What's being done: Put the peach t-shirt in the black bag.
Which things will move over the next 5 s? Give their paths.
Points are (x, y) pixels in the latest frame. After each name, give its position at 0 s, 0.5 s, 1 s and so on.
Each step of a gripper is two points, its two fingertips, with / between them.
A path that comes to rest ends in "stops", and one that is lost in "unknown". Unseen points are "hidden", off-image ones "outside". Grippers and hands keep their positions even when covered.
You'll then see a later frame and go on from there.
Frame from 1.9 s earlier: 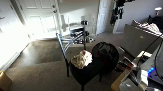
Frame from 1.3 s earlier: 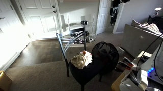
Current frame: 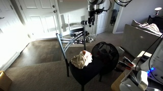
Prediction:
gripper: (93, 25)/(90, 27) (92, 25)/(90, 27) (88, 32)/(85, 34) (87, 36)/(84, 39) (86, 38)/(83, 40) (86, 38)/(83, 40) (86, 38)/(83, 40) (87, 40)/(85, 44) (85, 45)/(83, 49) (85, 46)/(82, 50) (85, 47)/(83, 51)

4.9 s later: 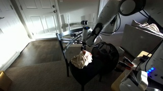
peach t-shirt: (82, 59) (82, 59) (82, 59) (82, 59) (82, 60) (82, 60) (82, 59) (82, 59) (85, 57) (86, 56) (87, 56)
gripper: (85, 47)/(83, 51) (85, 49)/(82, 52) (85, 49)/(82, 52) (86, 50)/(83, 54) (87, 52)/(84, 56) (85, 54)/(84, 56) (85, 55)/(85, 55) (85, 54)/(85, 54) (89, 52)/(89, 52) (94, 50)/(93, 50) (92, 49)/(92, 49)

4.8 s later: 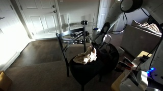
peach t-shirt: (87, 56) (88, 55) (88, 53) (89, 52) (91, 49) (93, 46) (95, 42) (99, 38) (106, 34) (110, 35) (107, 40)
gripper: (93, 50)/(93, 50) (92, 46)/(92, 47) (93, 43)/(93, 44) (94, 42)/(94, 42) (94, 42)/(94, 42) (94, 39)/(94, 39) (98, 31)/(98, 32) (102, 26)/(102, 26) (111, 21)/(111, 21) (113, 23)/(113, 23) (111, 29)/(111, 29)

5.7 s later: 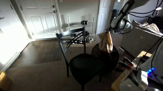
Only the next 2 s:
peach t-shirt: (106, 42) (107, 43) (109, 42) (106, 51) (105, 54)
gripper: (107, 33)/(107, 33) (109, 32)/(108, 32) (112, 31)/(111, 31) (112, 31)/(110, 32) (112, 31)/(108, 32)

